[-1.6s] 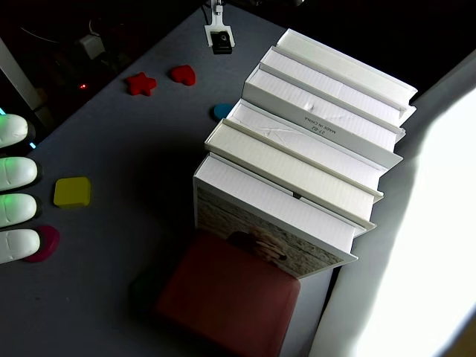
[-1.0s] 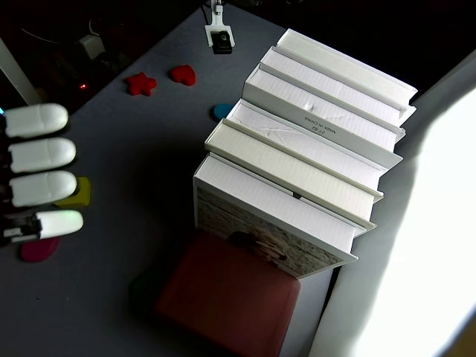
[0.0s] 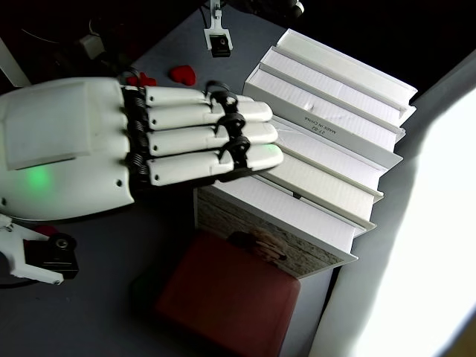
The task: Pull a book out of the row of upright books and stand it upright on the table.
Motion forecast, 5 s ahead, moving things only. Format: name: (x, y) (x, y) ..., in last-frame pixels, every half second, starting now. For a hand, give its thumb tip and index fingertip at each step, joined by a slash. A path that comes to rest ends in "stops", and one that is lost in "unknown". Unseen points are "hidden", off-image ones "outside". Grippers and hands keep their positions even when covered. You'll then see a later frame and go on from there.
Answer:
white book with dark cover and creased pages: (286, 173) (251, 153) (216, 133) (199, 126) (191, 123) (191, 123) (191, 123) (191, 123) (191, 123) (190, 123) (188, 126)
left robot hand: (160, 178)/(283, 157) (118, 150)/(236, 118) (75, 122)/(190, 79) (54, 110)/(167, 63) (55, 102)/(152, 42) (80, 93)/(140, 7) (86, 99)/(158, 11) (91, 107)/(167, 27) (103, 118)/(183, 43) (111, 130)/(188, 58) (113, 141)/(186, 64)
right robot hand: (221, 0)/(300, 10) (220, 0)/(299, 10) (220, 0)/(298, 10) (219, 0)/(298, 11) (216, 0)/(297, 13) (208, 0)/(295, 18) (205, 1)/(294, 21) (204, 3)/(293, 24) (205, 6)/(297, 26) (205, 12)/(297, 31) (207, 16)/(297, 32)

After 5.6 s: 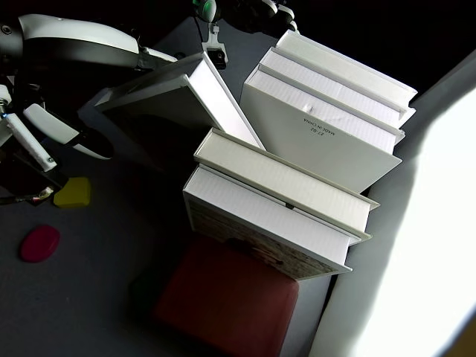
white book with dark cover and creased pages: (184, 132) (179, 131) (174, 130) (161, 126) (112, 106) (78, 105) (86, 111) (115, 111) (134, 114) (142, 126) (157, 126)
cream hardcover book: (271, 206) (265, 214) (260, 222) (256, 229) stops
white book with brown photo cover: (260, 231) (254, 240) (248, 250) (243, 258) stops
left robot hand: (113, 154)/(187, 68) (113, 144)/(177, 64) (112, 134)/(167, 59) (105, 119)/(151, 53) (69, 91)/(104, 47) (45, 91)/(92, 60) (54, 94)/(128, 65) (80, 89)/(178, 57) (102, 83)/(194, 68) (117, 87)/(224, 65) (130, 89)/(235, 66)

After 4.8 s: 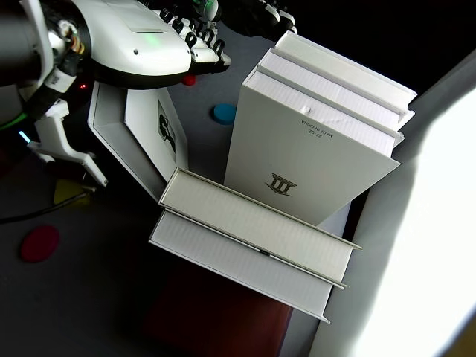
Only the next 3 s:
white book with dark cover and creased pages: (140, 128) (182, 123) (204, 114) (207, 112) stops
left robot hand: (115, 86)/(228, 64) (152, 94)/(246, 69) (154, 89)/(259, 62) (108, 50)/(225, 18) (21, 115)/(129, 65) (0, 231)/(34, 184) outside
right robot hand: (210, 18)/(295, 33) (210, 19)/(293, 33) (209, 18)/(292, 33) (208, 15)/(292, 31) (206, 8)/(290, 26) (206, 0)/(289, 24) (204, 0)/(281, 31)

